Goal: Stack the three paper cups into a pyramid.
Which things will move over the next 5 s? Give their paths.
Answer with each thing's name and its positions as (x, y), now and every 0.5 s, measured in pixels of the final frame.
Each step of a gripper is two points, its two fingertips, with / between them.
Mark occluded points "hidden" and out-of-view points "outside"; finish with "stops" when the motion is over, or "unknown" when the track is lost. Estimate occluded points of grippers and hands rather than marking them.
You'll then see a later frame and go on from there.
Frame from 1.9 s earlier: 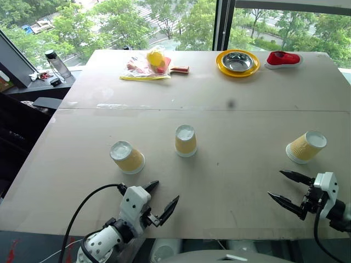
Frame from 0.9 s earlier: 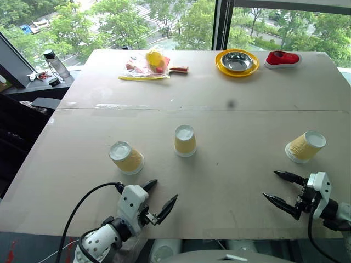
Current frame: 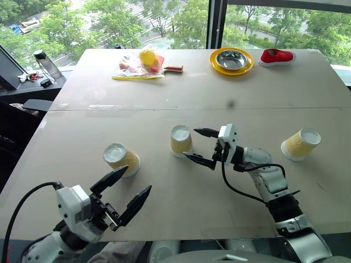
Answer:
yellow paper cup: (181, 141) (179, 141) (193, 128) (202, 120) stops
yellow paper cup: (301, 145) (297, 142) (295, 141) (294, 141) (297, 142) (299, 143) (300, 144) (299, 143) (287, 137) (245, 116) (231, 120)
left gripper: (129, 165)/(152, 185) (129, 160)/(152, 180) (149, 150)/(172, 166) (164, 141)/(186, 156) (181, 135)/(202, 153) (199, 129)/(217, 150) (210, 125)/(226, 148) (213, 124)/(229, 150) (214, 126)/(228, 156) (197, 131)/(214, 155) (186, 127)/(207, 146)
right gripper: (193, 129)/(183, 152) (180, 123)/(168, 145) (196, 112)/(185, 128) (215, 107)/(201, 118) (259, 115)/(238, 123) (304, 124)/(274, 127) (325, 129)/(294, 130) (316, 130)/(295, 131) (302, 124)/(282, 126) (255, 101)/(238, 109) (239, 104)/(223, 113)

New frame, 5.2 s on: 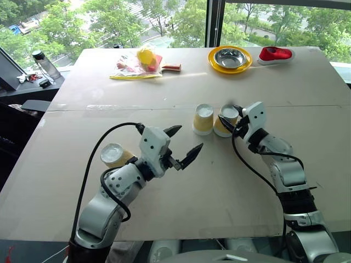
yellow paper cup: (119, 160) (120, 159) (121, 159) (123, 158) (123, 158) (127, 148) (153, 107) (211, 91) (214, 93) (218, 96) (220, 98)
left gripper: (182, 125)/(203, 143) (156, 133)/(182, 145) (124, 143)/(154, 148) (91, 153)/(127, 152) (100, 148)/(129, 146) (110, 137)/(134, 134) (142, 91)/(163, 96) (212, 70)/(226, 83) (216, 73)/(229, 87) (221, 76)/(233, 91) (225, 78)/(236, 94)
right gripper: (233, 105)/(218, 115) (234, 116)/(223, 132) (237, 129)/(229, 153) (239, 142)/(236, 175) (239, 140)/(234, 172) (239, 137)/(234, 168) (252, 128)/(243, 156) (274, 126)/(257, 145) (282, 130)/(264, 150) (290, 133)/(270, 155) (297, 136)/(276, 161)

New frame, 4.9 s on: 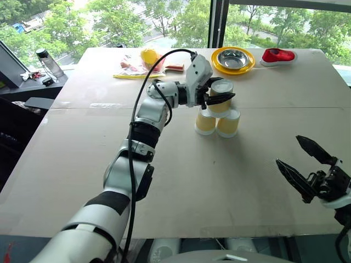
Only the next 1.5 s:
left gripper: (224, 78)/(236, 94) (210, 80)/(222, 98) (190, 82)/(203, 102) (168, 108)/(183, 126)
right gripper: (296, 136)/(276, 159) (298, 142)/(279, 165) (299, 148)/(283, 171) (297, 156)/(282, 179)

